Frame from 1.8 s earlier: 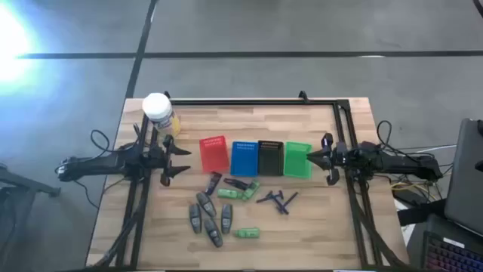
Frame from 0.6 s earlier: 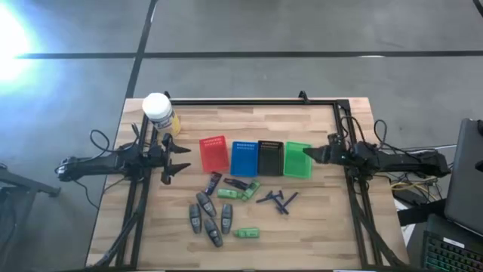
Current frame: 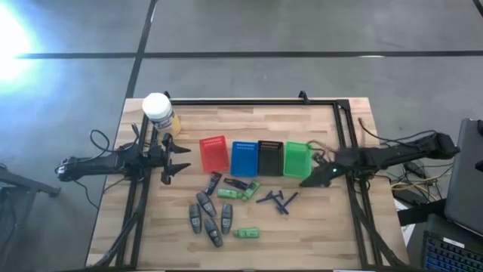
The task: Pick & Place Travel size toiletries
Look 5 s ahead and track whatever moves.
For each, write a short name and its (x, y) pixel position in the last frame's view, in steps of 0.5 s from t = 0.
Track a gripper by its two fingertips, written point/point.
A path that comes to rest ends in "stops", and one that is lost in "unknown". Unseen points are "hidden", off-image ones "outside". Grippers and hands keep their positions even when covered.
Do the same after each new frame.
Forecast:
dark blue razor: (288, 202) (288, 202) (288, 202) (288, 202) (288, 202) (287, 201) (285, 201) (278, 178) hidden hidden (209, 134)
robot's left gripper: (192, 152)/(191, 165) (192, 152)/(192, 165) (192, 152)/(192, 165) (192, 153)/(192, 165) (192, 153)/(192, 166) (192, 153)/(192, 166) (192, 153)/(192, 166) (192, 153)/(192, 165) (186, 138)/(181, 139) (188, 135)/(187, 135) (202, 132)/(204, 139)
robot's right gripper: (299, 186)/(299, 186) (298, 212)/(297, 210) (301, 221)/(299, 215) (293, 204)/(290, 198) (292, 204)/(286, 195) (294, 203)/(290, 197) (294, 200)/(294, 199) (280, 183)/(280, 182) (257, 165)/(257, 164) (241, 146)/(241, 145) (213, 141)/(213, 140)

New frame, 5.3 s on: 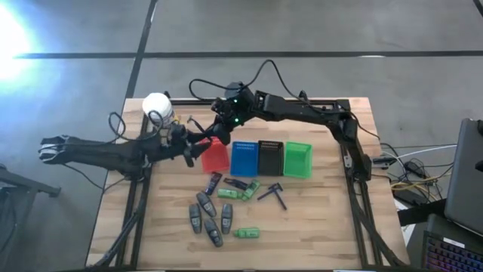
dark blue razor: (198, 127) (199, 131) (199, 133) (199, 136) (201, 143) (206, 150) (214, 157) stops
robot's left gripper: (208, 132)/(211, 140) (205, 126)/(207, 132) (205, 125)/(206, 130) (206, 130)/(207, 131) (200, 133)/(201, 133) (214, 144)/(215, 144) (214, 151)/(219, 151) (215, 133)/(219, 136) (212, 137)/(214, 142) stops
robot's right gripper: (204, 135)/(204, 135) (206, 140)/(206, 139) (204, 141)/(204, 140) (204, 141)/(204, 140) (217, 149)/(219, 143) (235, 128)/(240, 120) (256, 128)/(262, 123) (270, 169)/(276, 164) (278, 202)/(285, 197) (278, 207)/(285, 202) (283, 204)/(284, 203)

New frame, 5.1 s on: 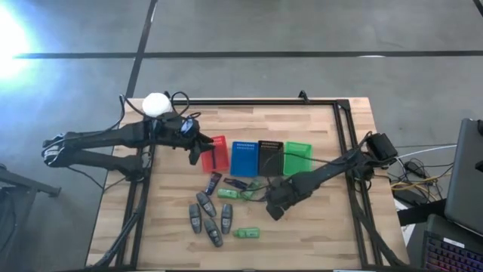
dark blue razor: hidden hidden (237, 131) (231, 134) (228, 134) (215, 135) (216, 153) (220, 156) stops
robot's left gripper: (213, 140)/(215, 146) (220, 129)/(221, 135) (231, 131)/(230, 140) (236, 130)/(234, 138) (235, 133)/(235, 135) (219, 136)/(220, 137) (216, 146)/(219, 146) (217, 148)/(219, 151) (210, 149)/(210, 153) stops
robot's right gripper: (282, 204)/(282, 203) (260, 165)/(260, 165) (235, 145)/(235, 144) (227, 145)/(227, 144) (228, 144)/(228, 144) (235, 144)/(241, 140) (237, 145)/(244, 141) (259, 166)/(267, 160) (284, 200)/(281, 190) (275, 200)/(272, 193) (273, 196)/(271, 191)

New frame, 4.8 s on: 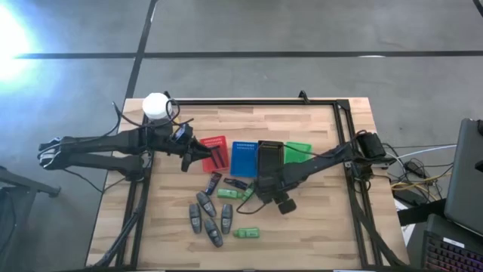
dark blue razor: hidden hidden (268, 191) (266, 189) (251, 173) (227, 133) (224, 133) (223, 134) (220, 136) (218, 147) (217, 156)
robot's left gripper: (211, 150)/(211, 154) (211, 150)/(211, 154) (211, 150)/(211, 154) (211, 149)/(211, 154) (213, 145)/(213, 153) (216, 123)/(216, 133) (224, 123)/(225, 133) (226, 122)/(227, 128) (225, 125)/(226, 127) (211, 138)/(213, 138) (214, 147)/(218, 148)
robot's right gripper: (275, 197)/(272, 191) (273, 196)/(270, 189) (276, 191)/(273, 184) (276, 192)/(275, 191) (258, 176)/(258, 175) (232, 139)/(233, 138) (225, 137)/(225, 136) (225, 138)/(225, 137) (225, 140)/(227, 138) (232, 146)/(239, 138) (235, 149)/(245, 140)

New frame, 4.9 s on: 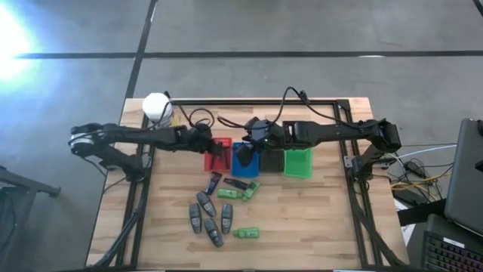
small green bottle: (247, 233) (247, 233) (247, 233) (247, 233) (247, 233) (247, 233) hidden hidden hidden (272, 149) hidden
robot's left gripper: (214, 146)/(217, 147) (216, 135)/(222, 138) (209, 148)/(210, 158) (205, 159)/(205, 168) (200, 165)/(199, 175) (200, 166)/(198, 176) (200, 166)/(198, 176) (202, 165)/(200, 176) (206, 164)/(204, 174) (206, 162)/(205, 172) (204, 165)/(202, 175)
robot's right gripper: (234, 148)/(242, 139) (238, 152)/(248, 141) (245, 158)/(255, 147) (263, 188)/(261, 175) (269, 226)/(263, 215) (258, 241)/(256, 227) (255, 239)/(254, 225) (263, 220)/(264, 212) (296, 169)/(302, 168) (274, 159)/(279, 159) (261, 157)/(272, 155)

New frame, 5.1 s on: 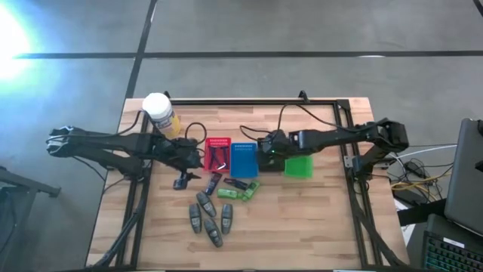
small green bottle: (229, 194) (229, 194) (229, 194) (229, 194) (229, 194) (227, 183) (231, 170) (237, 174) stops
robot's left gripper: (203, 168)/(201, 178) (214, 187)/(210, 197) (222, 185)/(220, 199) (223, 188)/(221, 201) (224, 190)/(222, 198) (222, 168)/(222, 177) (228, 159)/(228, 168) (236, 165)/(234, 172) (237, 165)/(235, 172) (237, 166)/(235, 173) (233, 165)/(231, 175)
robot's right gripper: (261, 157)/(273, 155) (273, 172)/(285, 164) (276, 179)/(287, 168) (277, 179)/(287, 167) (275, 180)/(284, 169) (259, 196)/(266, 185) (249, 170)/(257, 165) (243, 175)/(251, 171) (239, 184)/(246, 178) (239, 186)/(244, 182) (241, 184)/(243, 182)

